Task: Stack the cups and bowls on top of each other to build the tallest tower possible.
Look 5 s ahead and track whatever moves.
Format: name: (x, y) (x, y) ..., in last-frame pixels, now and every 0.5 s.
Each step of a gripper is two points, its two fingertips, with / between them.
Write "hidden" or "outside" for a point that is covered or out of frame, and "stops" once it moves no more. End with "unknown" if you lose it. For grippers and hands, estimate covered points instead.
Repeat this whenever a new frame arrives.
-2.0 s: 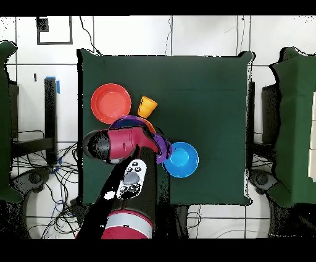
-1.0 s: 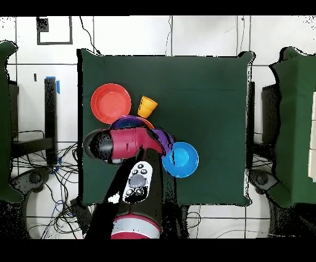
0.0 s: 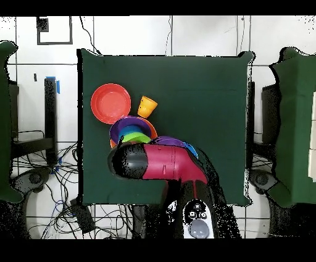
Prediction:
purple bowl: (167, 155) (160, 154) (152, 151) (141, 147) (139, 145) (146, 144) (153, 143) (152, 141) (146, 128) (150, 104) (141, 88)
gripper: (144, 151)/(144, 151) (137, 151)/(137, 151) (129, 147)/(129, 147) (117, 145)/(117, 145) (115, 144)/(115, 144) (124, 143)/(124, 143) (133, 143)/(133, 143) (130, 142)/(130, 142) (122, 134)/(122, 134) (131, 111)/(131, 111) (125, 96)/(125, 96)

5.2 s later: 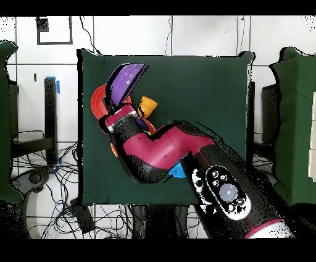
purple bowl: (127, 84) (111, 92) (119, 101) (121, 104) (119, 106) (124, 114) (131, 125) (133, 136) (132, 146) (134, 148) (135, 148)
gripper: (109, 97)/(109, 97) (94, 106)/(94, 106) (101, 113)/(101, 113) (102, 117)/(102, 117) (99, 121)/(99, 121) (105, 129)/(105, 129) (115, 138)/(115, 138) (116, 149)/(116, 149) (116, 160)/(116, 160) (119, 164)/(119, 164) (121, 162)/(121, 162)

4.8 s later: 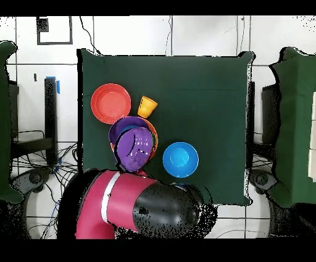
purple bowl: (134, 149) (135, 146) (134, 143) (135, 139) (136, 137) stops
gripper: (120, 164)/(120, 164) (121, 162)/(121, 162) (120, 159)/(120, 159) (120, 154)/(120, 154) (121, 150)/(121, 150) (121, 150)/(121, 150) (122, 147)/(122, 147) (121, 147)/(121, 147) (117, 150)/(126, 143) (119, 147)/(128, 141) (118, 147)/(127, 140)

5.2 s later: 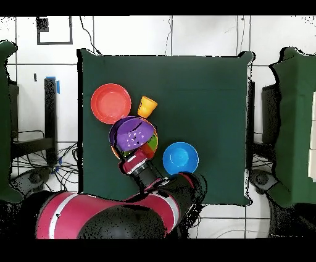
purple bowl: (135, 134) (136, 130) (137, 128) (139, 127) (139, 120) (138, 115) (137, 116) (136, 116) (135, 116) (151, 107) (173, 92)
yellow cup: (147, 107) (147, 107) (147, 107) (147, 107) (147, 107) (147, 107) (147, 107) (147, 107) (147, 107) (148, 97) (135, 79)
gripper: (116, 144)/(124, 138) (115, 141)/(123, 134) (113, 138)/(122, 131) (116, 138)/(125, 131) (122, 136)/(128, 132) (126, 134)/(126, 134) (125, 134)/(125, 134) (125, 134)/(125, 134) (124, 134)/(124, 134) (119, 137)/(128, 130) (119, 137)/(128, 130)

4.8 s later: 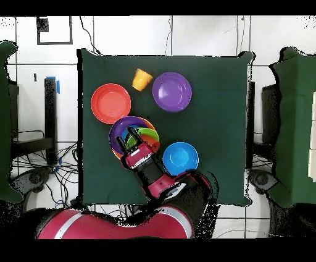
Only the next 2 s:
yellow cup: (142, 80) (120, 78) (108, 77) stops
gripper: (119, 137)/(128, 130) (118, 137)/(127, 130) (117, 138)/(126, 131) (117, 138)/(126, 131) (128, 142)/(137, 135)

